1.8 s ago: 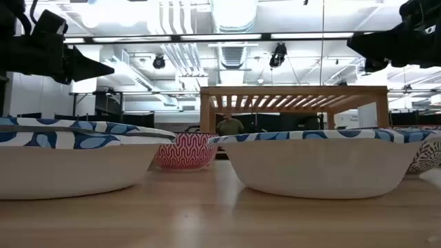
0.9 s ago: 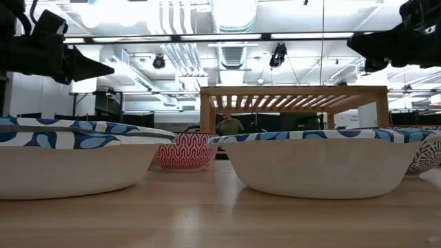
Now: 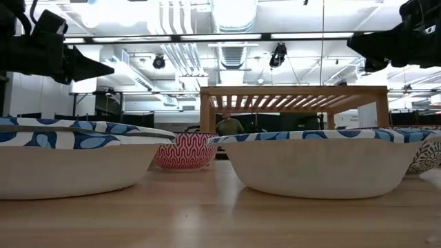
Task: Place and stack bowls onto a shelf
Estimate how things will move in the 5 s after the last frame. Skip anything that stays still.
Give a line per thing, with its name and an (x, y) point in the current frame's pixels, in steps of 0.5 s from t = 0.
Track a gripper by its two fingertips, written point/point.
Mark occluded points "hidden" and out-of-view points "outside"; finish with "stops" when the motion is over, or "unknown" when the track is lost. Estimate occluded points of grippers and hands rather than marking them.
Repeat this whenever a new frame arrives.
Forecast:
robot's left gripper: (113, 71)/(113, 71) (113, 71)/(113, 71) (113, 71)/(113, 71) (113, 71)/(113, 71) (113, 70)/(113, 70) (110, 69)/(110, 69) (110, 18)/(110, 18) (110, 66)/(110, 66) (135, 76)/(134, 76) (141, 113)/(136, 119) (135, 136)/(129, 139)
robot's right gripper: (351, 48)/(348, 49) (351, 48)/(348, 49) (351, 48)/(348, 49) (351, 48)/(348, 49) (350, 46)/(347, 48) (358, 11)/(355, 16) outside outside outside outside outside

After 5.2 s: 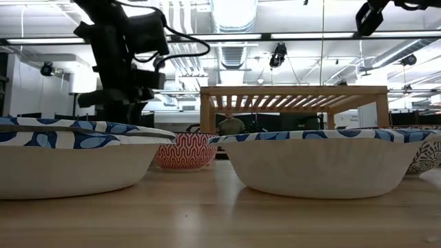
blue-grey patterned bowl: hidden hidden (143, 138) (173, 116) (203, 94) (227, 77) (227, 79) (227, 81) stops
robot's left gripper: (136, 140)/(130, 143) (131, 147)/(130, 147) (132, 131)/(132, 131) (164, 78)/(164, 78) (213, 60)/(213, 60) (223, 71)/(223, 71) (220, 80)/(220, 80) (222, 80)/(221, 80) (228, 67)/(225, 67) (212, 32)/(212, 28) (194, 2)/outside

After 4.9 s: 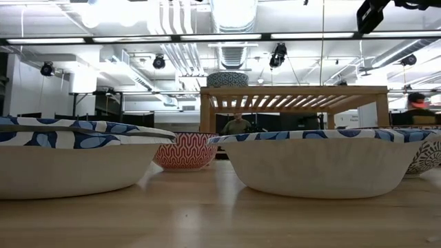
white paper bowl with blue rim: (322, 163) (322, 163) (322, 163) (322, 163) (322, 163) (322, 163) (322, 163) (322, 163) (322, 163) (322, 163) (287, 87)
robot's left gripper: outside (159, 15)/(155, 4) (143, 44)/(143, 39) (142, 48)/(142, 44) (142, 58)/(141, 55) stops
robot's right gripper: outside outside outside/(289, 1) (297, 15)/(297, 20) (298, 53)/(298, 58) (261, 85)/(261, 90) (277, 99)/(274, 110) (283, 132)/(280, 137) (285, 142)/(282, 145) (287, 143)/(286, 144) (277, 79)/(277, 79)

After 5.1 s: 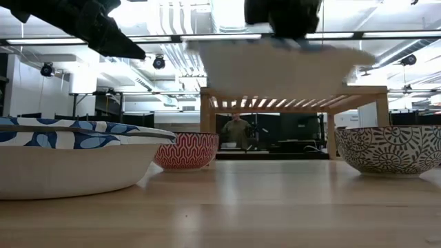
white paper bowl with blue rim: (278, 68) (269, 30) (291, 52) (306, 77) (308, 83) stops
robot's left gripper: (145, 57)/(144, 55) (145, 56)/(144, 54) (145, 56)/(144, 54) (145, 56)/(144, 54) (145, 56)/(144, 54) (145, 56)/(144, 54) (145, 56)/(145, 54) (145, 48)/(138, 37) (162, 66)/(154, 54) (176, 121)/(171, 117) (189, 150)/(186, 151)
robot's right gripper: (272, 60)/(272, 60) (287, 31)/(288, 31) (321, 49)/(321, 49) (328, 71)/(328, 71) (329, 80)/(330, 81) (326, 79)/(336, 82) (308, 32)/(315, 39) outside outside outside/(281, 1) outside

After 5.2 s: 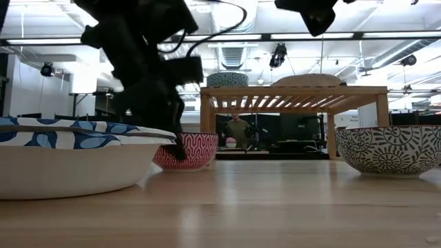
red patterned bowl: (184, 152) (192, 90) (205, 40) (214, 38) (216, 49) (220, 57) (223, 64) stops
robot's left gripper: (183, 157)/(181, 159) (189, 111)/(189, 111) (208, 24)/(208, 24) (215, 39)/(215, 39) (225, 42)/(225, 42) (227, 58)/(227, 58) (227, 64)/(227, 64) stops

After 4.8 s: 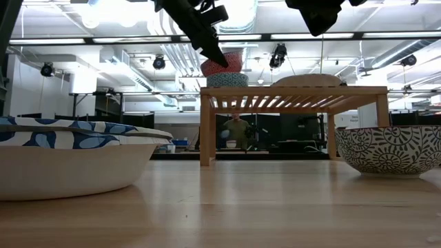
blue-grey patterned bowl: (227, 83) (224, 83) (224, 83) (224, 83) (225, 83) (231, 82) (234, 82) stops
red patterned bowl: (222, 65) (223, 70) (223, 70) (223, 70) (225, 70) (232, 70) (234, 70) stops
wooden slatted shelf: (294, 123) (294, 123) (294, 123) (294, 123) (295, 123) (301, 123) (304, 123) stops
robot's left gripper: (226, 64)/(226, 65) (227, 63)/(227, 64) (226, 55)/(227, 56) (190, 59)/(188, 58) (197, 87)/(197, 87) (212, 79)/(213, 80) (210, 82)/(210, 82) (212, 81)/(212, 81) (214, 79)/(214, 79) (199, 76)/(199, 75) (151, 71)/(151, 71)
robot's right gripper: outside outside outside outside outside outside outside outside outside outside (291, 15)/(290, 21)

